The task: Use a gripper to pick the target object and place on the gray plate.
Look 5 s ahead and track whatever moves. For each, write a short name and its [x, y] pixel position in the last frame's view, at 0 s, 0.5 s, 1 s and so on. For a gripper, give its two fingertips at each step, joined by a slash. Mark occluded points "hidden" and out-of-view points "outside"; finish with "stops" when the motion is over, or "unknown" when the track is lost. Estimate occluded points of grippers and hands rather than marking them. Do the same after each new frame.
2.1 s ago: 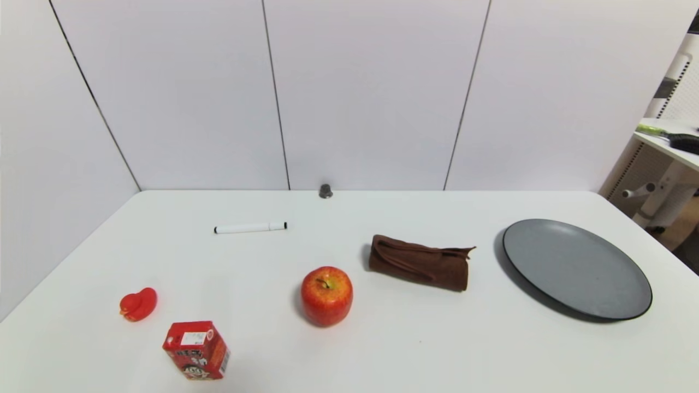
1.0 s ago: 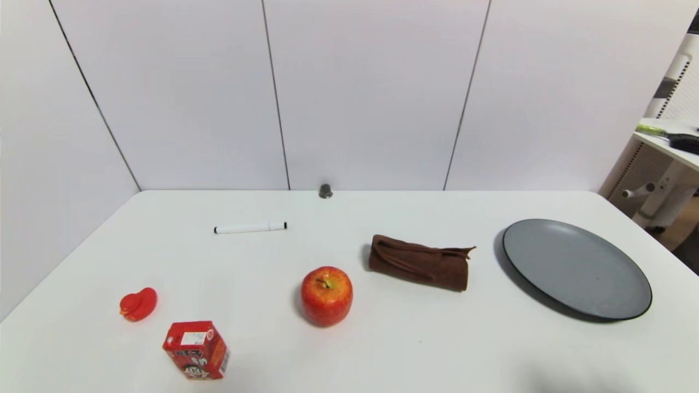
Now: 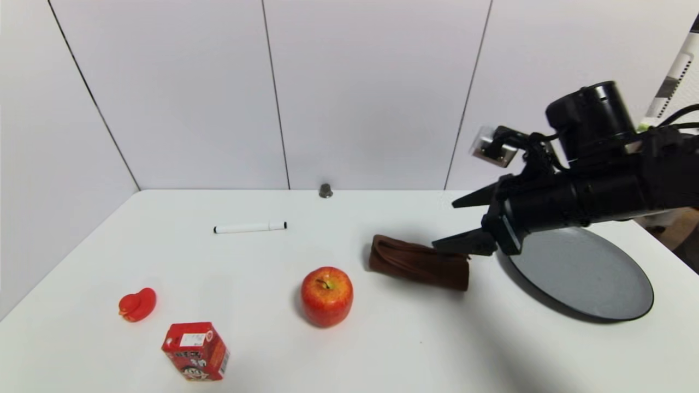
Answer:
rolled brown cloth: [421, 263] [421, 263] [421, 263] [421, 263] [420, 263] [420, 259] [426, 251] [464, 228] [530, 212] [558, 227] [571, 238]
robot's right gripper: [435, 237]/[455, 200] [406, 266]/[415, 226] [396, 254]/[407, 217] [405, 282]/[411, 241] [406, 286]/[410, 244] [406, 273]/[408, 250] [413, 256]/[414, 247] [463, 226]/[465, 218] [530, 213]/[533, 206] [556, 228]/[561, 221] [557, 245]/[570, 224]

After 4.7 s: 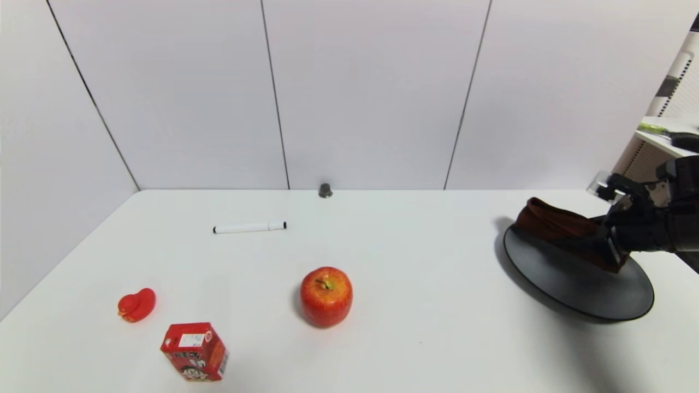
robot's right gripper: [558, 239]/[567, 224] [561, 246]/[576, 221] [604, 243]/[626, 206] [673, 339]/[696, 277] outside outside outside outside outside stops

